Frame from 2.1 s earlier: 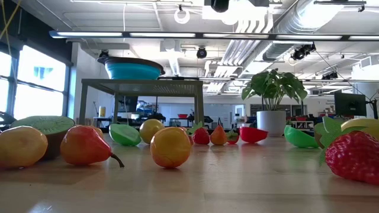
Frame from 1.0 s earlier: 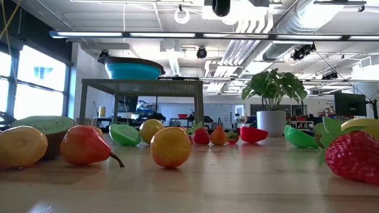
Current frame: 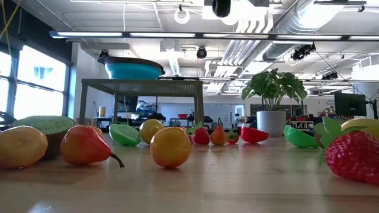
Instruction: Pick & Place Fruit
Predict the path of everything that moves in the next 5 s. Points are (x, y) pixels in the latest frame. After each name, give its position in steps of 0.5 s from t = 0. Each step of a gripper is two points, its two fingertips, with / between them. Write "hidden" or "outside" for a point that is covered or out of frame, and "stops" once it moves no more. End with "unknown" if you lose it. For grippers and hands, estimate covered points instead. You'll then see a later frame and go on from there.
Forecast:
brown kiwi piece: hidden hidden hidden hidden hidden hidden hidden (149, 15) (140, 31) (128, 54) hidden
robot's left gripper: outside outside outside outside outside outside outside (154, 4)/(167, 1) (137, 40)/(151, 35) (125, 58)/(139, 53) (126, 70)/(141, 65)

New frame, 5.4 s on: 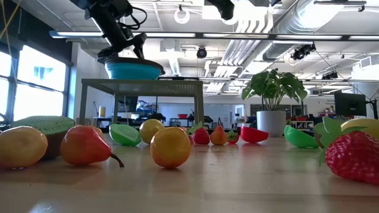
robot's left gripper: (127, 70)/(144, 64) (139, 64)/(147, 58) (147, 39)/(148, 37) (143, 12)/(144, 11) (110, 20)/(110, 20) (105, 51)/(105, 51) (180, 50)/(180, 50) (158, 48)/(158, 48) (155, 8)/(155, 8) outside outside

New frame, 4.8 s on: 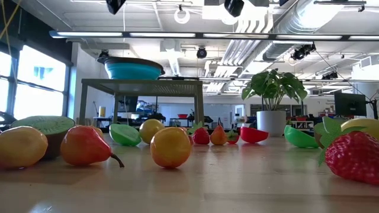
robot's left gripper: outside (133, 9)/(133, 9) (125, 17)/(125, 17) stops
robot's right gripper: outside outside outside (226, 17)/(226, 17) (238, 36)/(238, 36) (243, 57)/(249, 66) (242, 69)/(255, 80) (244, 84)/(253, 98) (243, 119)/(248, 123) (245, 136)/(250, 137) (245, 135)/(249, 137)

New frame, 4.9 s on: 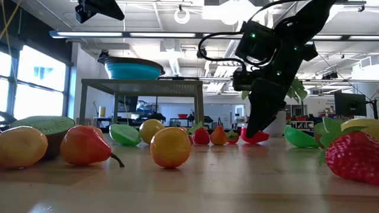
red fruit half: (255, 135) (255, 135) (248, 107) (237, 67) (222, 20) hidden hidden hidden hidden hidden (159, 13)
robot's left gripper: (124, 18)/(124, 18) (124, 18)/(124, 18) (124, 18)/(124, 18) (125, 18)/(125, 18) outside outside outside outside outside outside outside
robot's right gripper: (245, 135)/(249, 137) (245, 136)/(249, 136) (241, 114)/(244, 120) (228, 59)/(233, 70) (210, 2)/(214, 21) outside outside outside outside outside (152, 9)/(164, 20)

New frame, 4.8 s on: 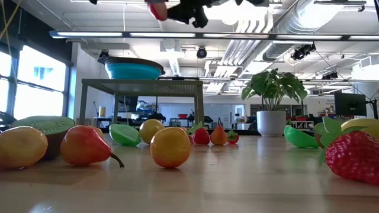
red fruit half: (158, 9) (161, 21) (162, 26) (162, 26) (163, 27) (162, 26) (161, 24) (161, 23) (162, 23) (152, 16) (146, 11)
robot's left gripper: outside outside outside outside (154, 18)/(166, 6) (156, 30)/(168, 18) (161, 33)/(168, 25) (161, 32)/(167, 25) (161, 30)/(167, 23) (153, 21)/(159, 14) (138, 21)/(145, 16)
robot's right gripper: (149, 1)/(162, 13) (154, 15)/(166, 23) (154, 21)/(166, 27) (153, 21)/(166, 26) (153, 22)/(164, 24) (150, 20)/(161, 22) (151, 21)/(161, 23) (149, 19)/(160, 22) (150, 22)/(164, 23) (162, 24)/(175, 24) (163, 29)/(174, 29)

